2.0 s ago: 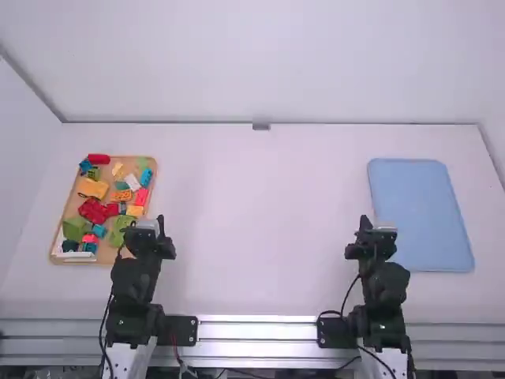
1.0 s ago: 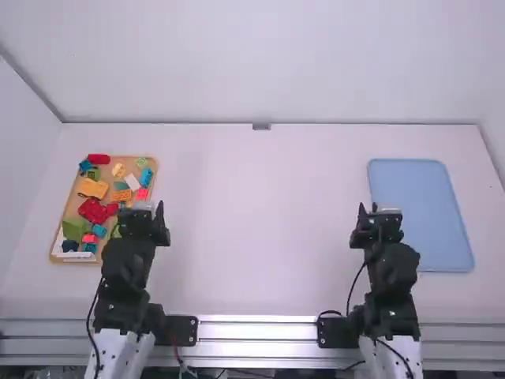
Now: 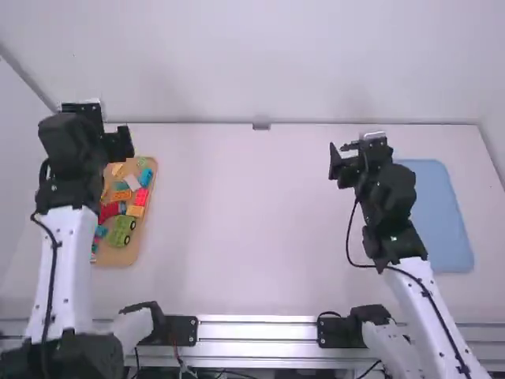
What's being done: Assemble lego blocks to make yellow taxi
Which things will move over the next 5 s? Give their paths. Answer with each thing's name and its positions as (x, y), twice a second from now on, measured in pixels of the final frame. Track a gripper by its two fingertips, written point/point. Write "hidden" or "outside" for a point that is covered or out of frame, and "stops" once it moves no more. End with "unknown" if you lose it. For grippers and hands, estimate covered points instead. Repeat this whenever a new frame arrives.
yellow lego car base: (92, 189) (92, 189) (92, 189) (92, 189) (92, 189) (92, 189) (92, 189) (92, 189) (83, 177) (169, 163) (245, 219)
robot's left gripper: (91, 132)/(126, 129) (73, 114)/(111, 108) (56, 157)/(89, 142) (76, 179)/(101, 159) (84, 192)/(104, 171) (90, 196)/(106, 177) (92, 199)/(107, 180) (92, 198)/(102, 183) (80, 193)/(93, 179) (153, 166)/(171, 170) (238, 208)/(240, 226)
robot's right gripper: (331, 144)/(366, 137) (321, 129)/(361, 120) (319, 129)/(359, 121) (308, 132)/(347, 123) (308, 132)/(348, 124) (308, 132)/(347, 125) (298, 135)/(336, 125) (284, 140)/(320, 124) (284, 140)/(321, 124) (283, 141)/(320, 124) (287, 144)/(324, 127)

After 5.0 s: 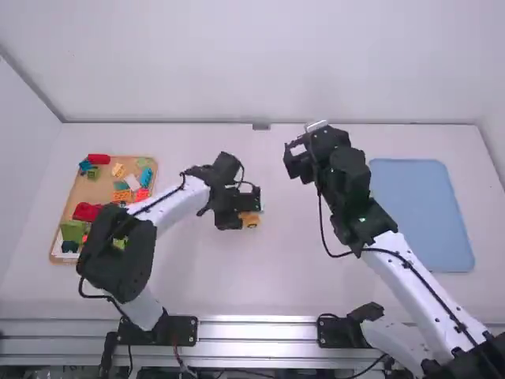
yellow lego car base: (245, 219) (257, 232) (259, 235) stops
robot's left gripper: (238, 208)/(240, 226) (252, 222)/(253, 240) (255, 216)/(257, 246) (213, 169)/(235, 192) (130, 158)/(164, 150) (107, 172)/(132, 147) (109, 196)/(122, 165) (117, 212)/(128, 185) (127, 218)/(136, 201) (131, 219)/(140, 201) (133, 223)/(141, 207)

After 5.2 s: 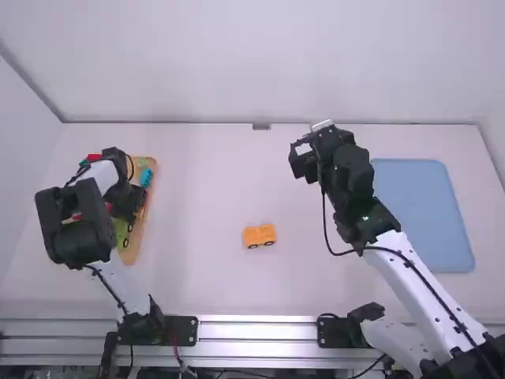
yellow lego brick: (136, 212) (136, 212) (137, 213) (136, 212) hidden (211, 166) (230, 171) (244, 178) stops
robot's left gripper: (133, 222)/(140, 208) (134, 218)/(141, 205) (136, 223)/(143, 211) (137, 218)/(141, 211) (125, 192)/(131, 185) (196, 163)/(204, 162) (234, 170)/(237, 176) (249, 182)/(250, 188) stops
robot's right gripper: (293, 145)/(330, 128) (293, 145)/(330, 128) (293, 144)/(330, 128) (292, 145)/(330, 128) (284, 148)/(320, 130) (265, 149)/(289, 130) (254, 175)/(255, 148) (250, 176)/(249, 163) (245, 179)/(244, 170) stops

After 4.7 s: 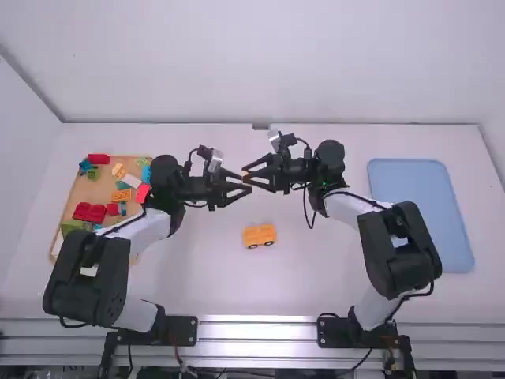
yellow lego brick: (245, 179) (245, 179) (245, 179) (265, 162) (291, 167) (295, 199) (296, 222) (297, 228) (295, 228) (293, 231) (292, 233)
robot's left gripper: (251, 182)/(251, 188) (251, 181)/(252, 188) (251, 181)/(252, 189) (239, 171)/(249, 183) (216, 178)/(238, 181) (183, 153)/(215, 155) (170, 150)/(205, 150) stops
robot's right gripper: (244, 179)/(243, 172) (243, 181)/(242, 173) (244, 179)/(243, 174) (264, 156)/(265, 151) (286, 161)/(293, 158) (288, 190)/(296, 188) (292, 216)/(300, 217) (300, 224)/(306, 229) (298, 216)/(301, 224) (295, 214)/(304, 238) (299, 206)/(312, 232)

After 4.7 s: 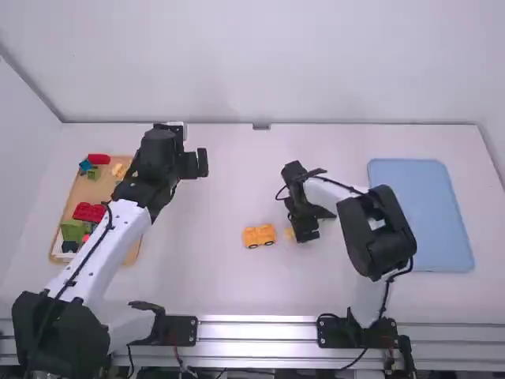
robot's left gripper: (170, 152)/(205, 152) (170, 154)/(205, 154) (177, 158)/(210, 167) (221, 174)/(235, 205) (239, 199)/(244, 233) (241, 201)/(245, 234) (243, 201)/(247, 235) (243, 200)/(247, 234) (243, 200)/(247, 234) (243, 201)/(247, 234) (245, 207)/(248, 239)
robot's right gripper: (295, 214)/(304, 241) (298, 179)/(318, 203) (302, 144)/(333, 147) (311, 198)/(307, 170) (306, 217)/(298, 188) (299, 241)/(294, 212) (288, 246)/(284, 217) (294, 243)/(290, 226) (287, 236)/(286, 227) (290, 236)/(289, 225) (293, 240)/(292, 233)

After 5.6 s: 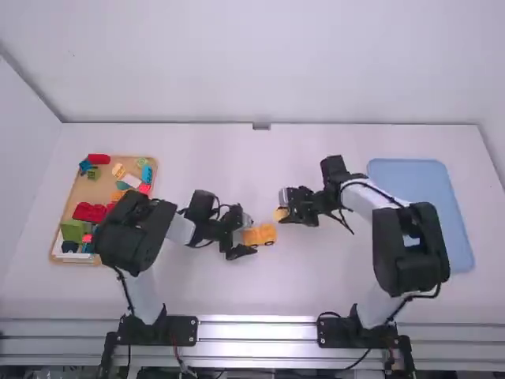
yellow lego brick: (282, 215) (274, 221) (271, 226) (269, 232) (270, 235) stops
robot's left gripper: (254, 223)/(257, 251) (254, 227)/(259, 252) (257, 229)/(259, 247) (260, 230)/(259, 247) (260, 231)/(259, 249) stops
robot's right gripper: (279, 220)/(278, 212) (272, 226)/(271, 218) (269, 232)/(268, 224) (267, 236)/(266, 228) (270, 240)/(271, 232) stops

